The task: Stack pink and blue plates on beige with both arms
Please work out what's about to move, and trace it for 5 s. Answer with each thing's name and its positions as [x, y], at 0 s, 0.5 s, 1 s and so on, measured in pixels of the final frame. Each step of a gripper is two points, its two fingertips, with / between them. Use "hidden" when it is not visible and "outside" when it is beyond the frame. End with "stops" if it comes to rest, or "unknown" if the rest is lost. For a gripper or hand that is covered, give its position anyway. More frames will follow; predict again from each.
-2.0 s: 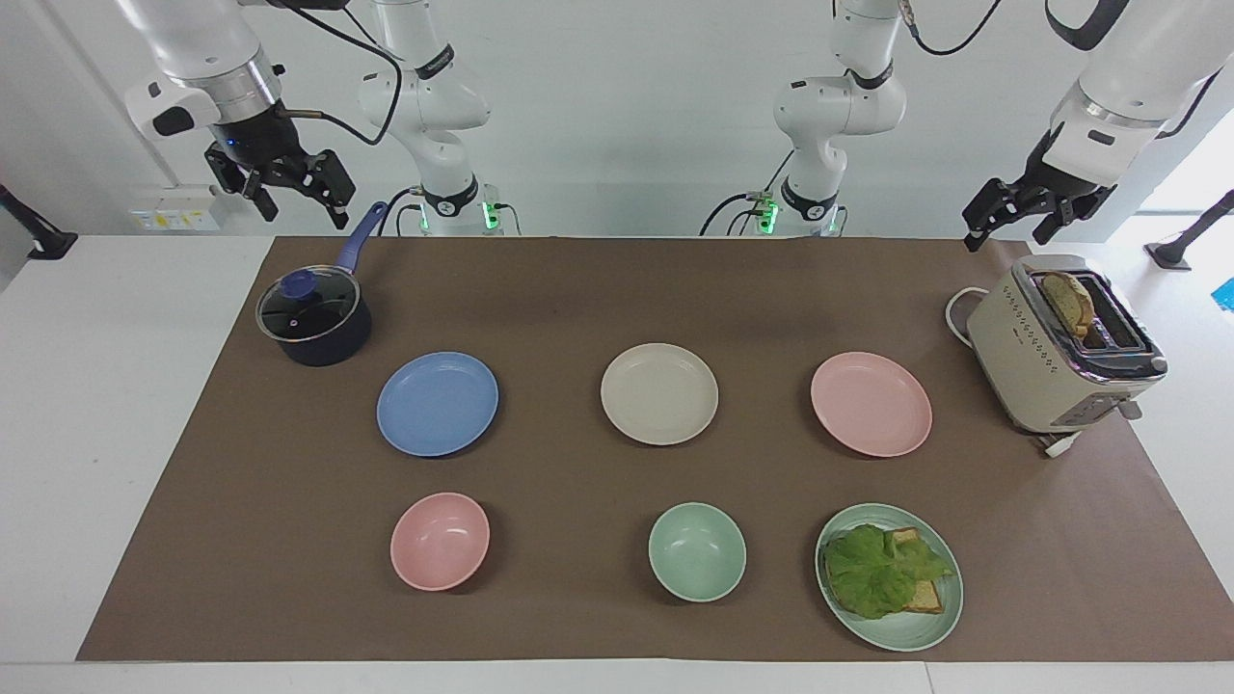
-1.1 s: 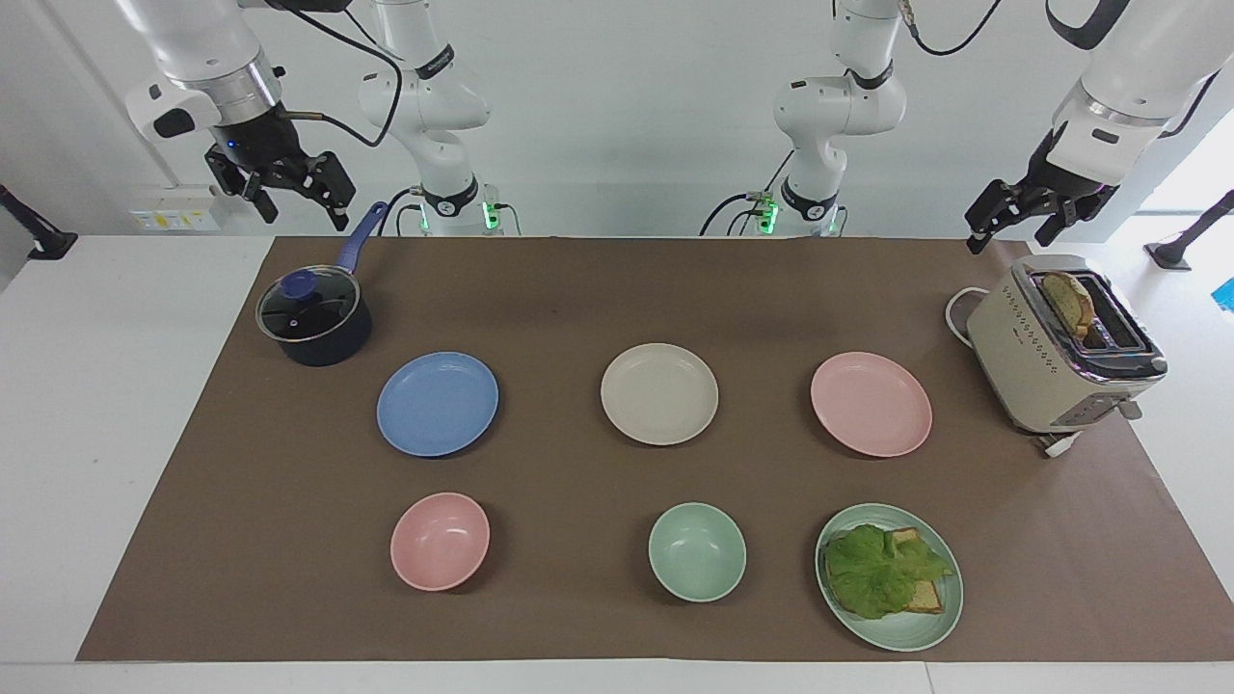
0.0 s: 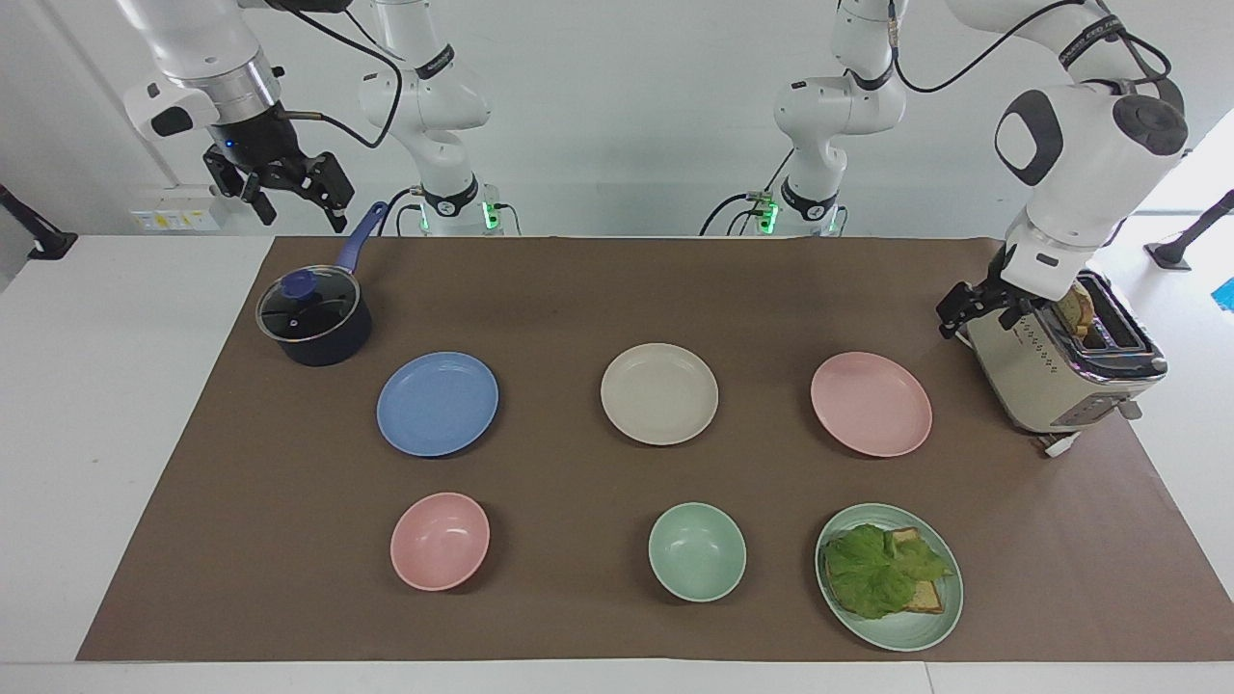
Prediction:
pink plate: [872, 403] [872, 403] [872, 403] [872, 403] [872, 403] [868, 397] [855, 384] [776, 372] [693, 385] [667, 384] [658, 383]
robot's left gripper: [949, 333]/[1004, 323] [932, 377]/[984, 370] [915, 389]/[964, 383] [901, 400]/[949, 395] [915, 403]/[929, 401] [924, 391]/[928, 391] [912, 373]/[914, 373] [830, 364]/[833, 364] [750, 376]/[753, 376] [723, 375]/[726, 375] [708, 373]/[711, 373]

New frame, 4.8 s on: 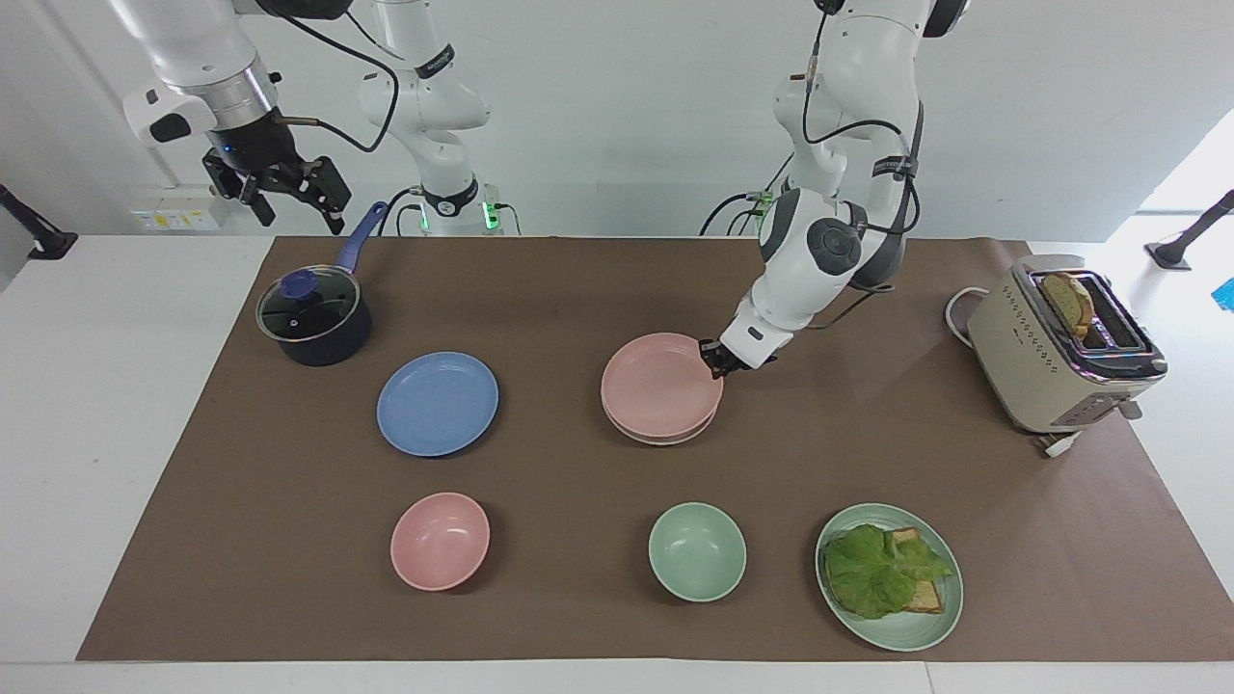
blue plate: [438, 403] [438, 403] [438, 403] [438, 403] [438, 403] [438, 403] [438, 403] [432, 403] [430, 401] [440, 356] [501, 333]
robot's left gripper: [715, 375]/[718, 375] [708, 374]/[712, 374] [698, 375]/[739, 374] [779, 379]/[830, 378] [884, 360]/[940, 357] [936, 333]/[996, 327] [960, 292]/[1022, 287] stops
robot's right gripper: [271, 220]/[336, 228] [272, 219]/[337, 227] [269, 219]/[333, 228] [277, 259]/[340, 265] [311, 350]/[369, 352] [336, 383]/[389, 385] [344, 395]/[395, 397] [364, 399]/[380, 400] [370, 395]/[372, 395] [373, 359]/[376, 358] [432, 344]/[435, 343]

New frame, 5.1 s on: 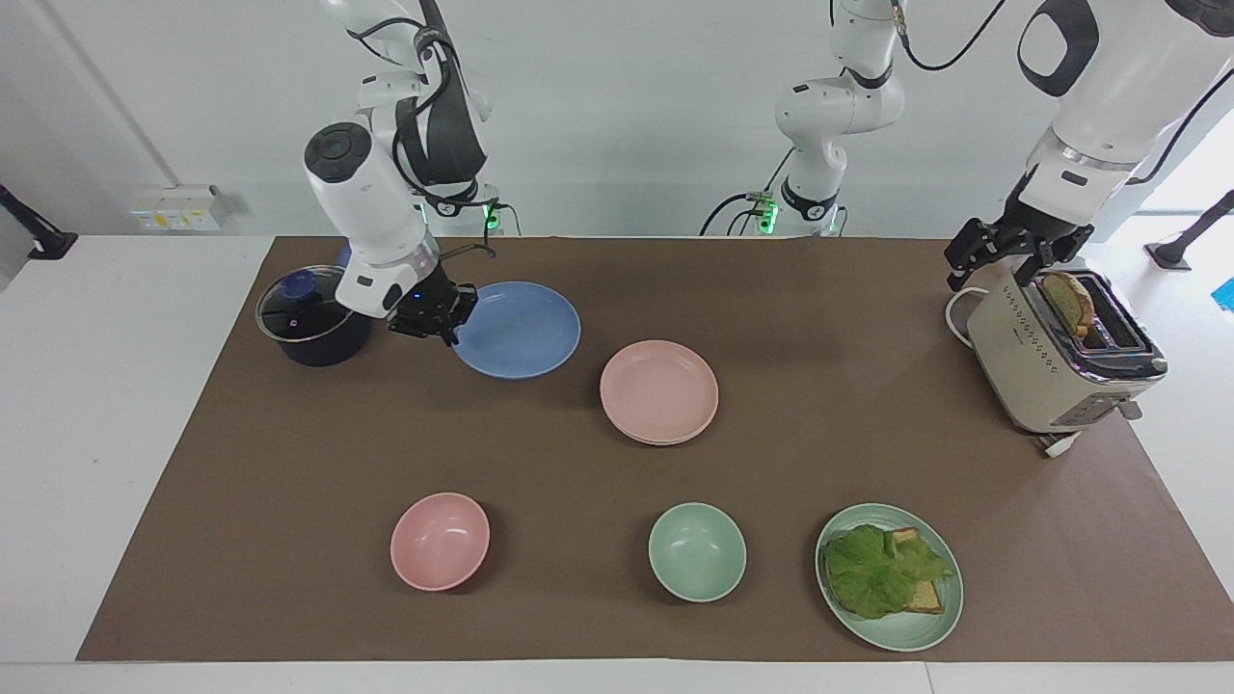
blue plate: [515, 330] [589, 341] [647, 356] [654, 370] [654, 378] [656, 385] stops
robot's right gripper: [450, 342]/[453, 341] [529, 347]/[532, 346] [594, 359]/[597, 358] [596, 372]/[598, 372] [594, 378]/[596, 378] [584, 381]/[609, 378] [505, 384]/[563, 381] [393, 333]/[455, 340] [345, 258]/[408, 268] [259, 217]/[315, 234] [247, 227]/[312, 235]

